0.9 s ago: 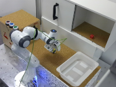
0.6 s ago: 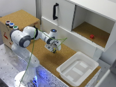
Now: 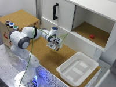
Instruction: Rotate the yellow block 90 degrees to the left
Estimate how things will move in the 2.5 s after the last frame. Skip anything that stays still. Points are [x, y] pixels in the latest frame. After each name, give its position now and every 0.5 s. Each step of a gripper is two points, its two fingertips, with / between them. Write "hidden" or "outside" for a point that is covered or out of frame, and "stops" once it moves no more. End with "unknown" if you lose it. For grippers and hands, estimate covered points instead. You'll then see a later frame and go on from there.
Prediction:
yellow block: [53, 49] [53, 50] [53, 51] [53, 53] stops
gripper: [56, 48]/[54, 47] [55, 48]/[52, 48] [55, 49]/[53, 50] [55, 51]/[53, 52] [56, 48]/[52, 52] [57, 47]/[51, 49]

